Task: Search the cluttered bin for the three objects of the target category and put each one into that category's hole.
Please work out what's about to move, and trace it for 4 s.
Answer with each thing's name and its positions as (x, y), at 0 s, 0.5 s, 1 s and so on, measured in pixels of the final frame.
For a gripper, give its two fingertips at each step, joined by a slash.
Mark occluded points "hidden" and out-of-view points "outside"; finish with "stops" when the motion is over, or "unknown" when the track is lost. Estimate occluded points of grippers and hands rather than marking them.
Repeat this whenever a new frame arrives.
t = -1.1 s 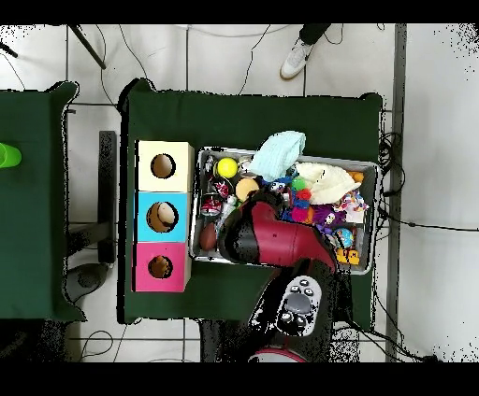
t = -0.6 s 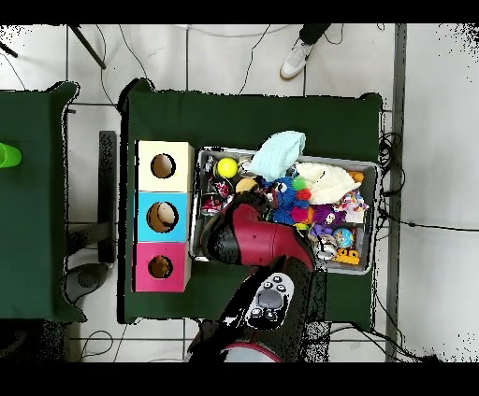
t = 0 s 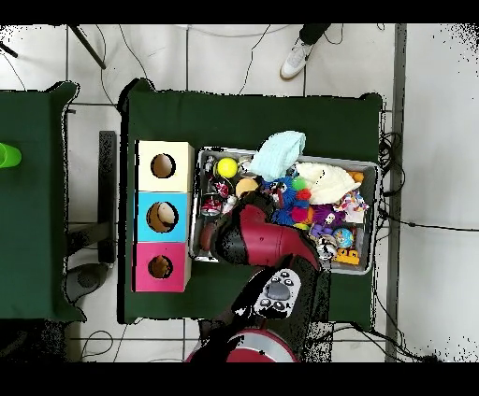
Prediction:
green spiky ball: hidden hidden (261, 217) (261, 217) hidden (248, 209) stops
gripper: (270, 184)/(284, 182) (271, 185)/(284, 183) (263, 184)/(276, 182) (264, 182)/(277, 180) (284, 189)/(299, 189) (282, 194)/(296, 194) (268, 197)/(281, 196) (272, 196)/(285, 195) (276, 198)/(289, 197)

